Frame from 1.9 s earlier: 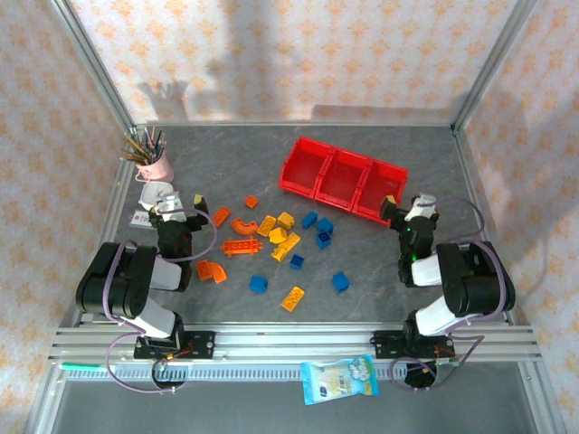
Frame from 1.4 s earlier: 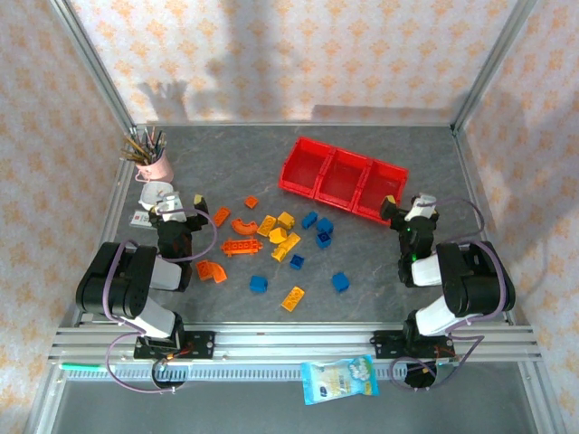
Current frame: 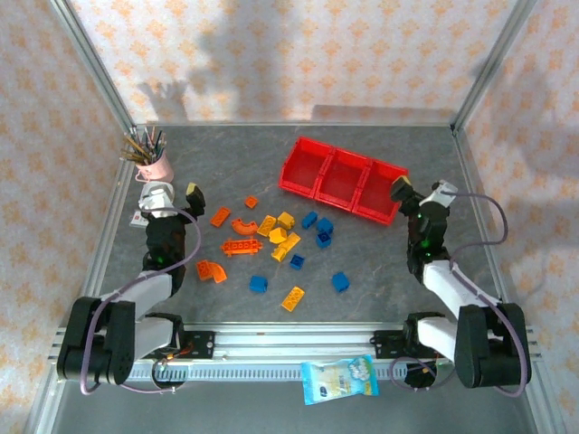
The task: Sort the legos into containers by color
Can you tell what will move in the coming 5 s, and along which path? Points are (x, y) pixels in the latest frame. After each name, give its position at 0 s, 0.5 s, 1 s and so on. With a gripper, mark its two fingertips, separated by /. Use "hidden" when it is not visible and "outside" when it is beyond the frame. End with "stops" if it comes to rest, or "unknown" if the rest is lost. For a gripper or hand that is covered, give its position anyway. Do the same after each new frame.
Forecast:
small blue square brick: (323, 240) (323, 240) (323, 240) (323, 240) hidden hidden hidden hidden hidden (301, 167) (302, 166)
robot's left gripper: (158, 195)/(188, 183) (168, 200)/(187, 182) (205, 209)/(224, 193) (248, 216)/(271, 204) (248, 216)/(272, 203) (245, 216)/(269, 203) (243, 217)/(267, 203) (226, 200)/(249, 184) (226, 194)/(250, 179) (229, 192)/(253, 176) (235, 199)/(258, 185)
robot's right gripper: (402, 180)/(429, 194) (390, 187)/(414, 203) (355, 212)/(383, 222) (322, 222)/(350, 226) (312, 232)/(334, 231) (311, 240)/(324, 239) (311, 233)/(320, 232) (299, 177)/(308, 177) (304, 156)/(313, 156) (300, 151)/(316, 152) (312, 182)/(334, 183)

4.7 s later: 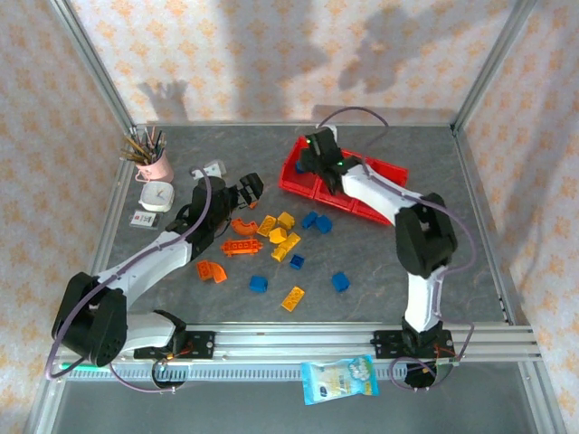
blue square brick: (323, 224) (323, 224) (323, 224) (322, 230) (321, 235) hidden hidden hidden hidden (293, 175) (293, 175)
robot's left gripper: (230, 190)/(254, 175) (245, 209)/(268, 196) (250, 211)/(273, 197) (251, 213)/(273, 199) (250, 212)/(273, 198) (249, 212)/(272, 198) (249, 212)/(272, 198) (244, 200)/(267, 186) (230, 192)/(253, 176) (232, 190)/(255, 175) (233, 195)/(256, 181)
robot's right gripper: (306, 158)/(325, 159) (312, 210)/(334, 210) (309, 217)/(330, 216) (311, 222)/(325, 221) (309, 229)/(328, 228) (312, 241)/(325, 239) (318, 238)/(326, 237) (315, 192)/(323, 191) (310, 166)/(318, 166) (301, 158)/(316, 157) (307, 177)/(329, 178)

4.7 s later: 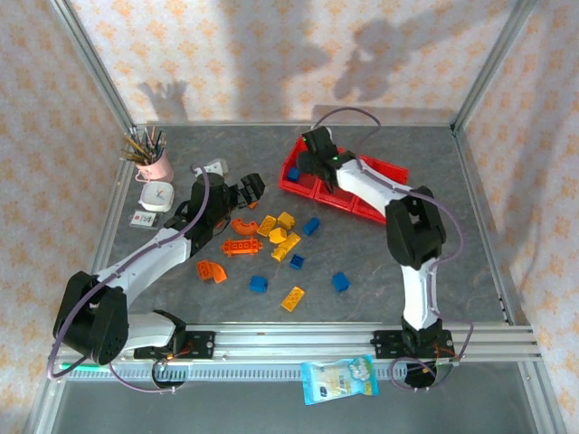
narrow blue brick: (311, 226) (311, 226) (311, 226) hidden hidden hidden hidden hidden hidden (319, 163) (319, 163)
robot's left gripper: (233, 191)/(256, 176) (234, 203)/(257, 190) (240, 216)/(263, 203) (239, 216)/(262, 203) (240, 217)/(263, 204) (239, 216)/(262, 203) (231, 204)/(253, 188) (228, 194)/(250, 179) (229, 191)/(252, 176) (240, 205)/(263, 193) (249, 228)/(272, 216)
robot's right gripper: (304, 163)/(321, 163) (309, 196)/(332, 198) (305, 216)/(329, 224) (307, 222)/(325, 228) (311, 224)/(320, 226) (313, 224)/(318, 225) (294, 177)/(299, 178) (303, 155)/(308, 156) (301, 149)/(317, 153) (314, 190)/(337, 192) (320, 253)/(345, 253)

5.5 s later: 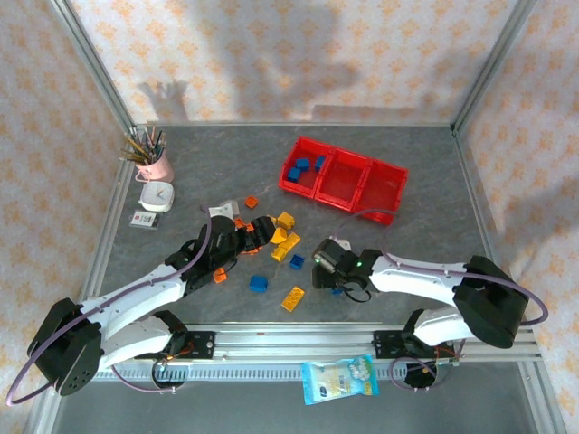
blue square brick: (338, 286) (336, 287) hidden hidden hidden (306, 177) stops
robot's left gripper: (247, 232)/(269, 219) (246, 232)/(269, 219) (244, 226)/(267, 213) (230, 208)/(253, 193) (231, 204)/(255, 190) (234, 202)/(257, 189) (235, 220)/(258, 207) (232, 230)/(254, 216) (233, 230)/(254, 216) (233, 231)/(255, 217) (233, 223)/(256, 209)
robot's right gripper: (319, 281)/(339, 281) (327, 281)/(337, 281) (316, 242)/(325, 242) (308, 174)/(317, 175) (300, 151)/(314, 153) (298, 166)/(319, 166) (291, 227)/(315, 225) (289, 257)/(315, 256) (292, 260)/(312, 259) (301, 260)/(311, 260) (303, 206)/(311, 206)

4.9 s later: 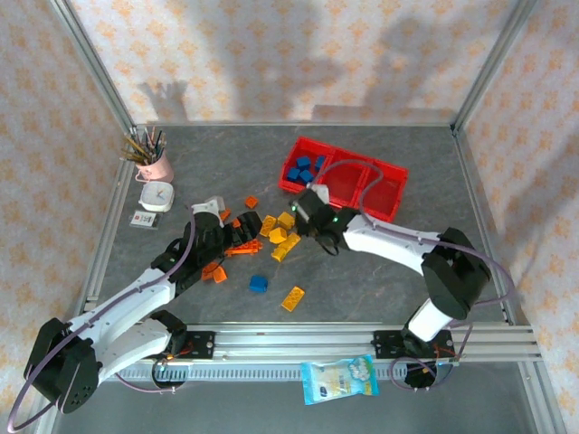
large blue brick: (259, 284) (259, 284) (259, 284) (259, 284) (259, 284) (259, 284) hidden hidden hidden hidden (296, 165)
robot's left gripper: (233, 227)/(255, 214) (232, 207)/(255, 193) (230, 204)/(254, 190) (222, 214)/(245, 201) (207, 233)/(230, 217) (201, 239)/(225, 222) (201, 240)/(224, 223) (201, 239)/(224, 223) (210, 226)/(234, 209) (222, 209)/(246, 194) (221, 205)/(243, 189)
robot's right gripper: (302, 221)/(311, 221) (303, 164)/(312, 164) (298, 161)/(318, 161) (277, 214)/(302, 210) (253, 274)/(280, 266) (246, 283)/(273, 274) (252, 283)/(271, 276) (251, 275)/(260, 272) (285, 189)/(295, 189) (291, 158)/(307, 158) (290, 168)/(312, 166)

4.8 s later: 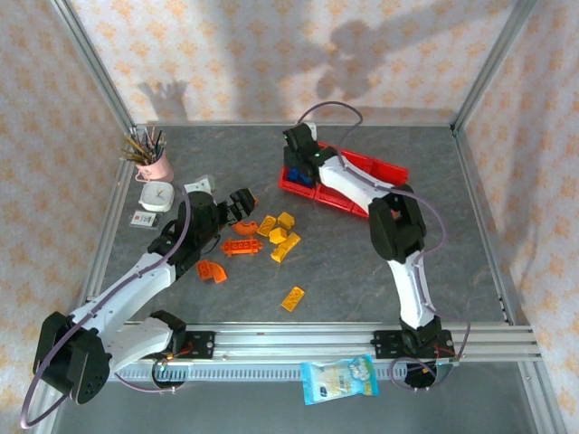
chunky yellow brick: (278, 235) (278, 235) hidden hidden hidden hidden hidden (341, 171) hidden (346, 193) (346, 193)
robot's left gripper: (222, 206)/(245, 191) (217, 210)/(239, 195) (209, 226)/(230, 210) (207, 231)/(228, 214) (207, 231)/(228, 214) (211, 229)/(233, 213) (232, 213)/(254, 198) (239, 205)/(262, 191) (227, 206)/(249, 192) (215, 222)/(235, 207) (213, 225)/(234, 209)
robot's right gripper: (291, 157)/(310, 156) (280, 196)/(304, 192) (262, 231)/(286, 223) (266, 239)/(286, 231) (270, 237)/(283, 232) (281, 218)/(293, 215) (328, 172)/(340, 174) (331, 156)/(350, 159) (298, 194)/(321, 192) (280, 226)/(301, 218) (279, 226)/(295, 218)

